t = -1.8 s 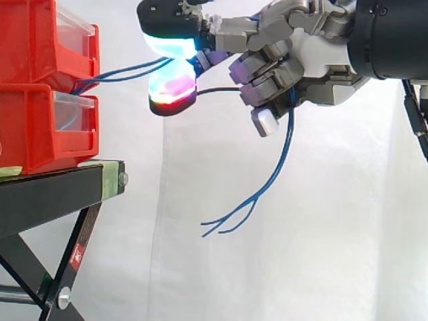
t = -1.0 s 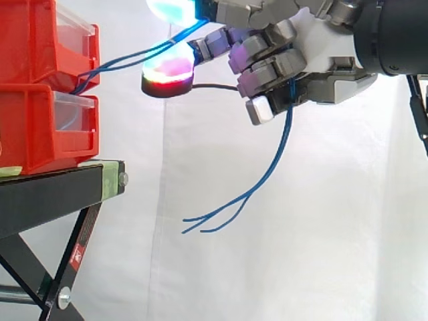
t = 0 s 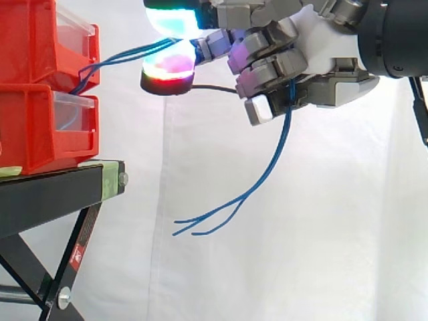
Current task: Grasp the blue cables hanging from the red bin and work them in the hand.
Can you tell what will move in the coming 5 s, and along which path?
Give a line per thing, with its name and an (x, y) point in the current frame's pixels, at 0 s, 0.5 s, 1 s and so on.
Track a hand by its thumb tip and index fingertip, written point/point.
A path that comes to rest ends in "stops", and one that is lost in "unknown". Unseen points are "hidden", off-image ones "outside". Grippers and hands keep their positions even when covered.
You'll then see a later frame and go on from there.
blue cable bundle: (207, 111) (207, 112) (208, 113) (208, 112) (205, 109) (204, 107) (207, 112) (211, 115) (210, 113) (208, 106) (210, 100)
five-fingered robot hand: (164, 30)/(167, 50) (167, 37)/(167, 52) (166, 38)/(166, 54) (165, 36)/(165, 54) (161, 25)/(168, 46) (159, 25)/(170, 40) (159, 29)/(170, 47) (160, 36)/(168, 56) (160, 33)/(167, 55) (160, 17)/(169, 44) (159, 17)/(173, 39)

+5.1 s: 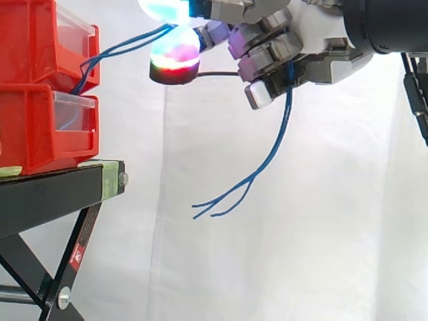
blue cable bundle: (211, 98) (210, 95) (210, 99) (210, 101) (207, 99) (209, 102) (209, 102) (209, 102) (206, 101) stops
five-fingered robot hand: (158, 17)/(173, 38) (156, 11)/(171, 35) (153, 24)/(169, 40) (156, 37)/(167, 43) (154, 30)/(163, 41) (146, 22)/(160, 45) (144, 33)/(155, 51) (146, 37)/(159, 51) (144, 31)/(158, 46) (140, 16)/(154, 36) (144, 13)/(153, 35)

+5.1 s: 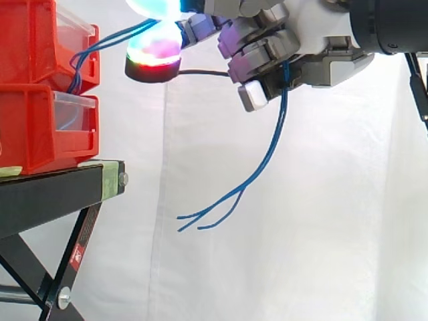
five-fingered robot hand: (144, 13)/(153, 35) (148, 28)/(150, 40) (150, 32)/(149, 42) (147, 23)/(150, 39) (153, 31)/(152, 44) (159, 40)/(154, 48) (163, 46)/(156, 53) (154, 27)/(154, 44) (149, 21)/(160, 40) (160, 39)/(160, 45) (156, 34)/(157, 45)

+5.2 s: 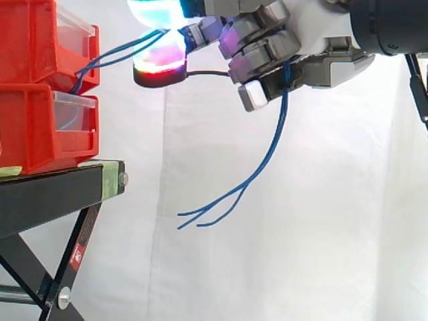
blue cable bundle: (205, 101) (205, 101) (205, 100) (205, 101) (205, 101) (207, 104) (211, 109) (214, 107) stops
five-fingered robot hand: (150, 23)/(156, 43) (149, 12)/(153, 45) (147, 2)/(150, 48) (154, 0)/(154, 46) (155, 5)/(158, 43) (146, 19)/(156, 46) (145, 30)/(158, 52) (151, 29)/(164, 50) (156, 36)/(165, 52) (159, 44)/(164, 54) (153, 31)/(162, 51)

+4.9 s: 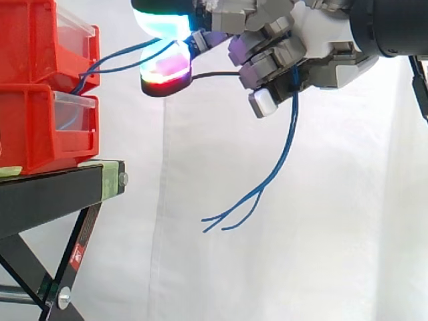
five-fingered robot hand: (154, 32)/(163, 51) (151, 28)/(158, 47) (148, 23)/(154, 42) (145, 21)/(151, 41) (147, 30)/(148, 44) (156, 47)/(148, 47) (156, 47)/(149, 47) (150, 37)/(149, 44) (150, 34)/(151, 45) (159, 46)/(155, 52) (162, 49)/(156, 54)

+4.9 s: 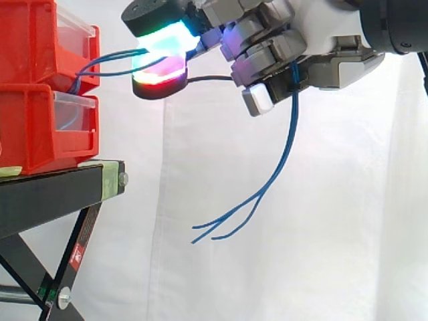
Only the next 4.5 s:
blue cable bundle: (213, 108) (213, 107) (213, 107) (214, 108) (214, 109) (210, 106) (201, 100) (191, 96) (187, 94) (184, 92)
five-fingered robot hand: (162, 49)/(156, 54) (154, 35)/(154, 50) (154, 36)/(154, 50) (161, 46)/(155, 53) (164, 49)/(156, 54) (161, 41)/(153, 47) (153, 21)/(147, 31) (151, 4)/(141, 18) (155, 0)/(142, 15) (153, 0)/(141, 6)

